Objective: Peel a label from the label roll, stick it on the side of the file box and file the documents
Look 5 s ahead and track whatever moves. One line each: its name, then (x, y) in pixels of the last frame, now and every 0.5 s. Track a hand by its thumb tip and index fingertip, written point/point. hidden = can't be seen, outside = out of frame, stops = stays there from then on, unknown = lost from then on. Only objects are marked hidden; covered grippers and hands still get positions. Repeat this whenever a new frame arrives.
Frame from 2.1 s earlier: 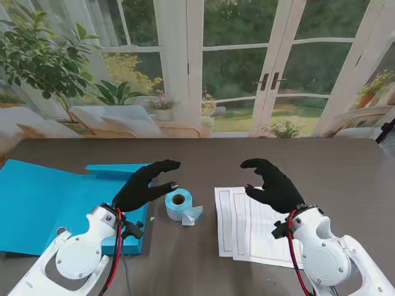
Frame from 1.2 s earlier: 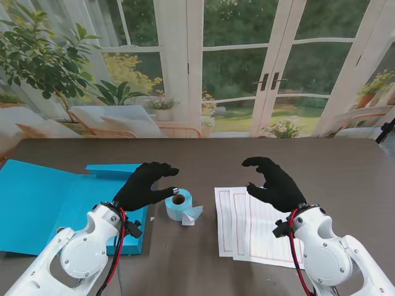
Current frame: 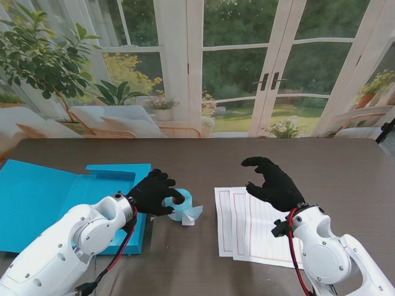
white label: (188, 219) (188, 219) (188, 219) (188, 219) (188, 219) (188, 219) (189, 220) (189, 221) (190, 221) (193, 224) (196, 224)
left hand: (173, 210)/(181, 200) (171, 214)/(181, 201) (172, 215)/(181, 201) (173, 216)/(181, 201) (175, 216)/(181, 201) (177, 216)/(181, 202) (177, 218)/(181, 203) (177, 220)/(181, 204) (178, 222)/(182, 205) (180, 226)/(183, 207) (181, 226)/(183, 208)

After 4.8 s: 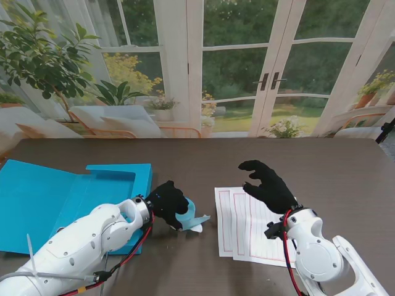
light blue label roll: (182, 213) (181, 210) (182, 207) (187, 199) (192, 192) (195, 189) (196, 189) stops
white label: (196, 227) (197, 221) (199, 215) (207, 200) (214, 188) (218, 187) stops
left hand: (181, 229)/(183, 210) (182, 224)/(182, 206) (183, 219)/(182, 201) (189, 208)/(187, 191) (195, 198)/(192, 182) (198, 194)/(196, 179) (198, 194)/(196, 178) (199, 193)/(197, 177) stops
right hand: (243, 183)/(239, 167) (243, 183)/(238, 168) (242, 183)/(236, 168) (223, 190)/(226, 174) (208, 195)/(216, 178) (208, 195)/(213, 180) (215, 190)/(214, 180) (213, 187)/(215, 181) stops

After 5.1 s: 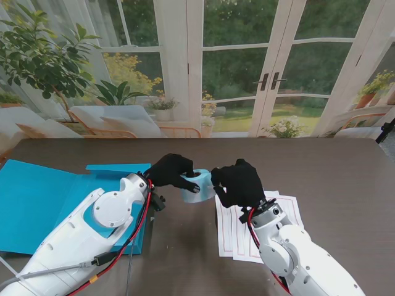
white label: (216, 185) (216, 186) (216, 187) (216, 188) (221, 195) (229, 191) (233, 188) (236, 186) stops
left hand: (199, 190)/(197, 175) (197, 187)/(195, 172) (196, 184)/(193, 170) (197, 182)/(194, 168) (199, 183)/(195, 170) (199, 186)/(195, 172) (199, 189)/(195, 174) (199, 192)/(195, 177) (198, 195)/(195, 180) (196, 195)/(193, 180) (193, 194)/(191, 180)
right hand: (215, 188)/(215, 184) (216, 190)/(215, 186) (217, 192)/(216, 187) (219, 193)/(219, 189) (225, 192)/(225, 187) (235, 187)/(233, 183) (240, 185)/(238, 181) (243, 183)/(241, 179) stops

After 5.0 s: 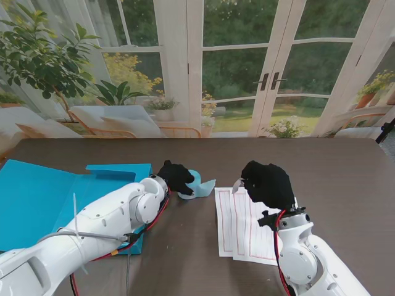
white label: (237, 186) (236, 186) (236, 187) (233, 188) (229, 189) (229, 188) (231, 188) (231, 189) (232, 189) (232, 189) (229, 190)
blue file box: (73, 208) (73, 208) (73, 208) (73, 208) (73, 208) (73, 208) (73, 208) (74, 207) (76, 206) (79, 204) (84, 203)
left hand: (193, 194)/(191, 180) (191, 192)/(192, 178) (192, 184)/(190, 169) (181, 169)/(173, 158) (149, 169)/(133, 166) (141, 176)/(124, 179) (146, 173)/(127, 182) (147, 174)/(129, 184) (147, 177)/(131, 185) (150, 181)/(132, 187) (148, 182)/(134, 188)
right hand: (243, 183)/(242, 179) (243, 183)/(241, 179) (242, 184)/(240, 179) (239, 184)/(238, 180) (234, 185)/(233, 181) (234, 184)/(233, 181) (236, 185)/(234, 181) (237, 185)/(235, 181) (237, 186)/(236, 181) (238, 185)/(236, 181) (235, 186)/(233, 182)

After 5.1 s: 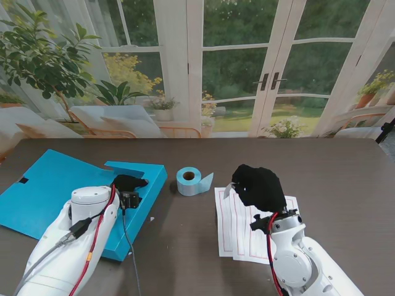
white label: (228, 190) (209, 177) (194, 176) (182, 181) (177, 184) (172, 186) (172, 188) stops
blue file box: (85, 203) (94, 205) (101, 205) (103, 204) (103, 203) (103, 203) (104, 205) stops
left hand: (147, 182)/(135, 188) (151, 181)/(137, 188) (153, 178)/(138, 186) (152, 175)/(138, 185) (152, 176)/(138, 184) (152, 176)/(138, 184) (153, 178)/(139, 186) (155, 179)/(140, 187) stops
right hand: (234, 186)/(233, 182) (214, 174)/(213, 170) (200, 173)/(200, 168) (188, 178)/(188, 172) (181, 182)/(180, 176) (177, 183)/(175, 179) (176, 183)/(175, 179) (176, 183)/(175, 179) (176, 183)/(175, 178) stops

